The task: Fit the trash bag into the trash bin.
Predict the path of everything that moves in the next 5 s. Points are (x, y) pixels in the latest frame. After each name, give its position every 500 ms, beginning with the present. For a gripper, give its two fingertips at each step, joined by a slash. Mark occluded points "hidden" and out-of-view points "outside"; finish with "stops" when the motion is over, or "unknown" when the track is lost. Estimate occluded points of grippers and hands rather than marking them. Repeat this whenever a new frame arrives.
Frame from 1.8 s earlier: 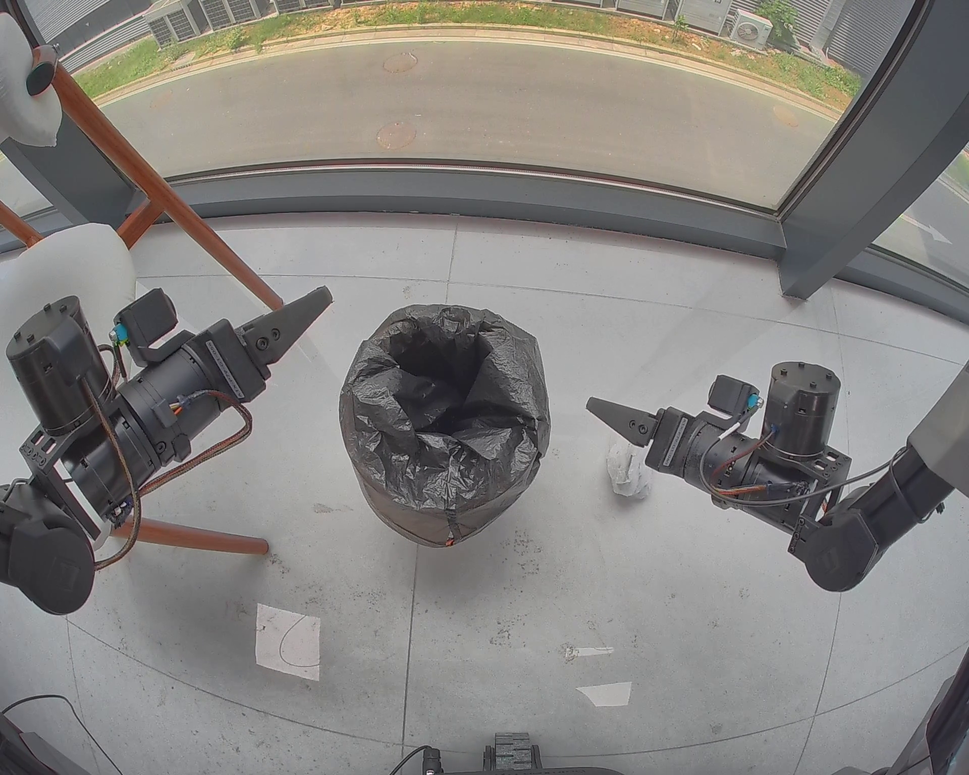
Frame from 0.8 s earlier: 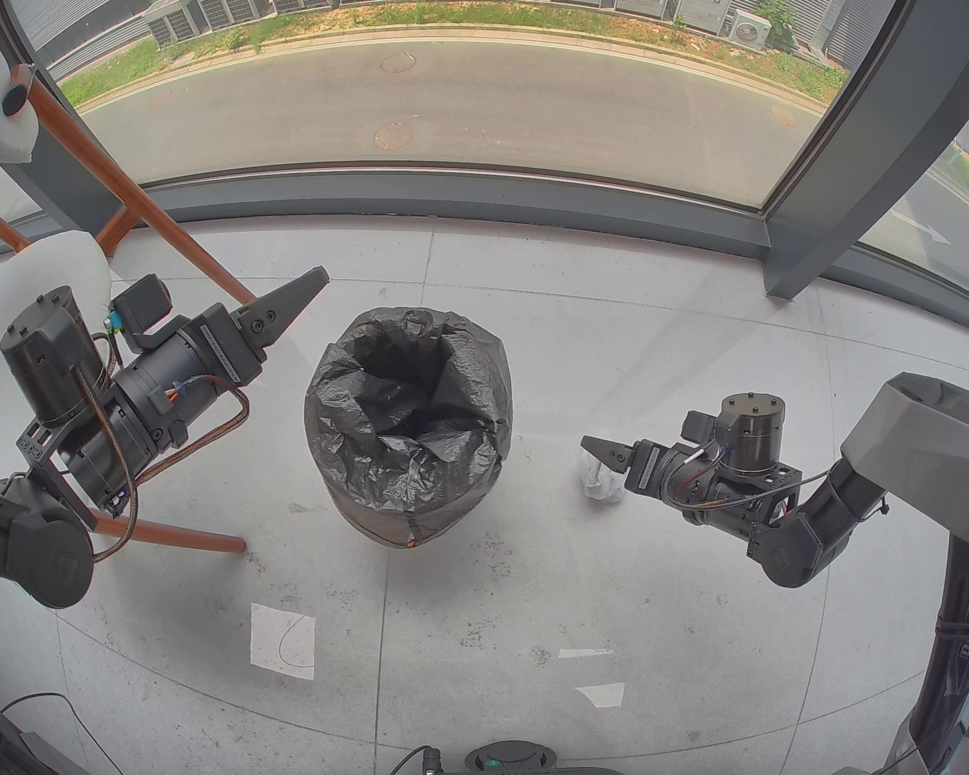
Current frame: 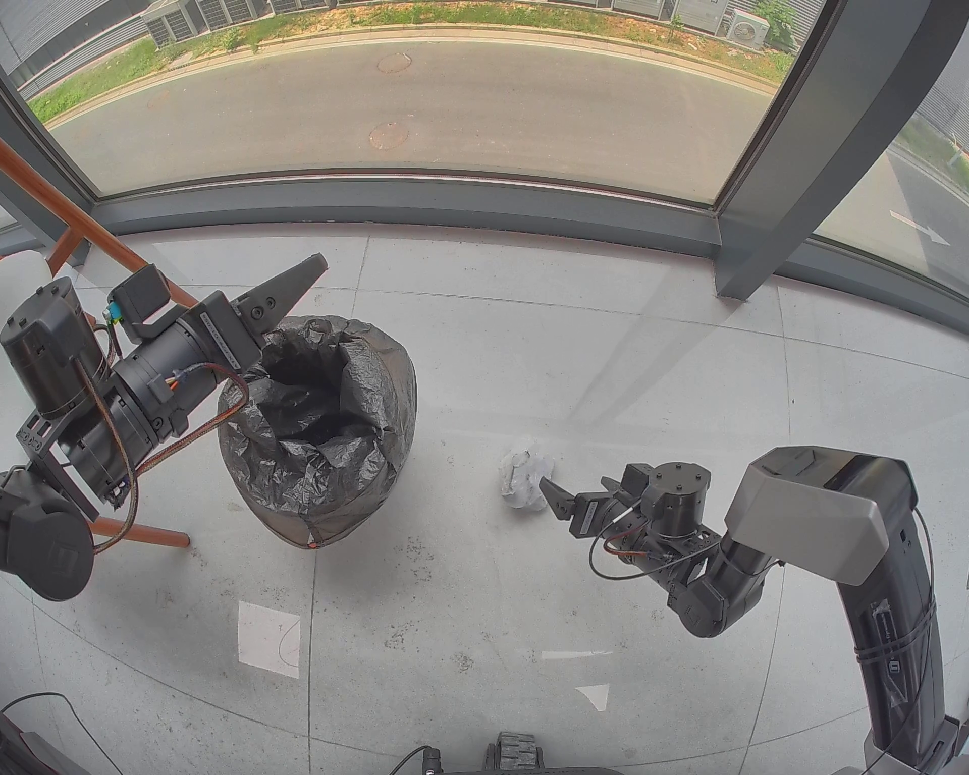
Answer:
crumpled white plastic bag: (527, 480) (527, 482) (538, 482) (555, 484) (562, 486) (559, 487) (556, 487) (545, 463) (493, 462) (431, 468) (406, 461)
robot's left gripper: (259, 295)/(319, 263) (258, 288)/(318, 256) (249, 267)/(310, 229) (249, 269)/(310, 231) (248, 266)/(308, 228) (246, 263)/(307, 224) (246, 261)/(307, 222) (249, 259)/(310, 220) (257, 248)/(317, 210) (257, 238)/(316, 199) (258, 235)/(316, 196)
robot's right gripper: (543, 484)/(601, 484) (531, 515)/(589, 513) (531, 515)/(588, 512) (527, 506)/(585, 504) (525, 490)/(584, 487) (521, 479)/(578, 476) (550, 481)/(554, 480) (551, 451)/(555, 452) (485, 387)/(489, 389) (416, 431)/(421, 433) (405, 445)/(411, 447)

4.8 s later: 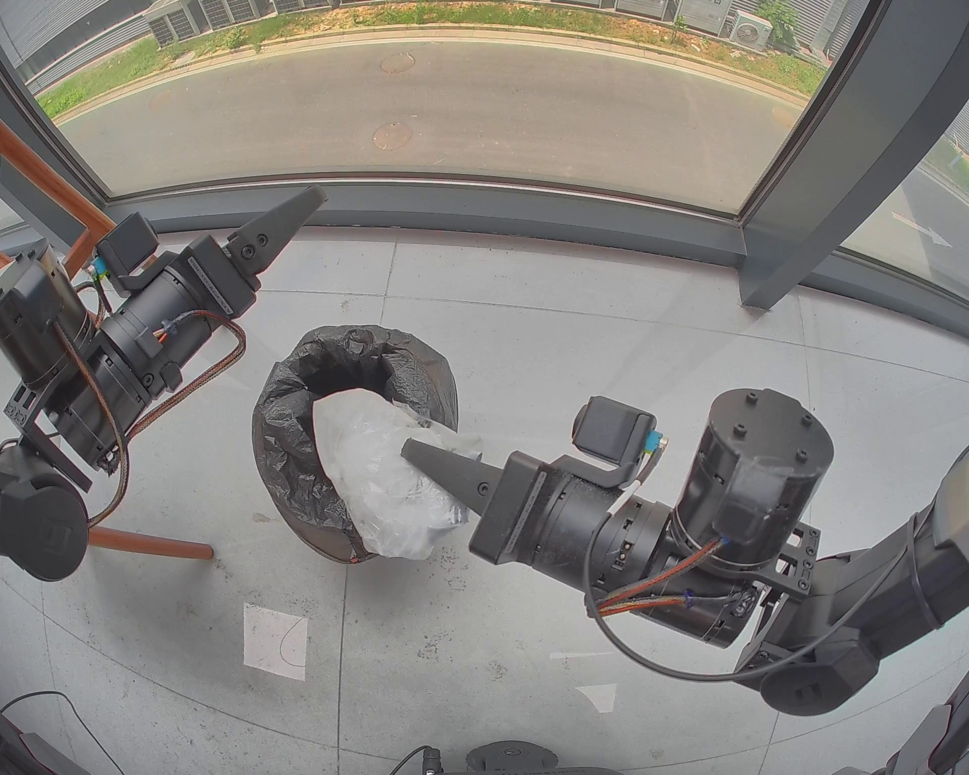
crumpled white plastic bag: (394, 472) (423, 444) (453, 416) (476, 398) (472, 418) (468, 438) (466, 447) stops
robot's left gripper: (257, 234)/(315, 195) (263, 238)/(321, 201) (309, 244)/(370, 216) (314, 260)/(376, 236) (312, 255)/(374, 230) (311, 254)/(373, 229) (275, 215)/(341, 197) (131, 262)/(176, 264) (16, 477)/(43, 525) outside/(19, 619) (74, 649)/(140, 704)
robot's right gripper: (406, 454)/(411, 456) (424, 430)/(429, 432) (481, 389)/(486, 390) (490, 381)/(494, 383) (456, 373)/(517, 391) (459, 367)/(527, 382) (568, 272)/(631, 284) (823, 281)/(860, 296) (957, 403)/outside (929, 622)/(967, 580) (903, 654)/(951, 610)

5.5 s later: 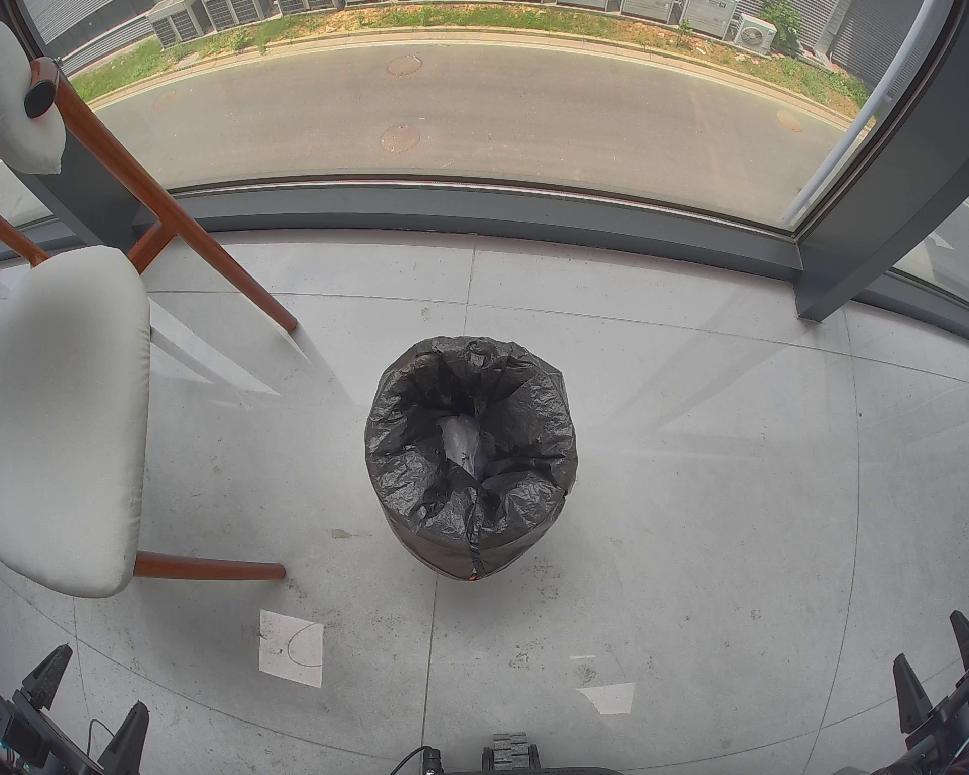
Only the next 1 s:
robot's left gripper: (73, 651)/(144, 705) (61, 652)/(130, 690) (51, 652)/(122, 691)

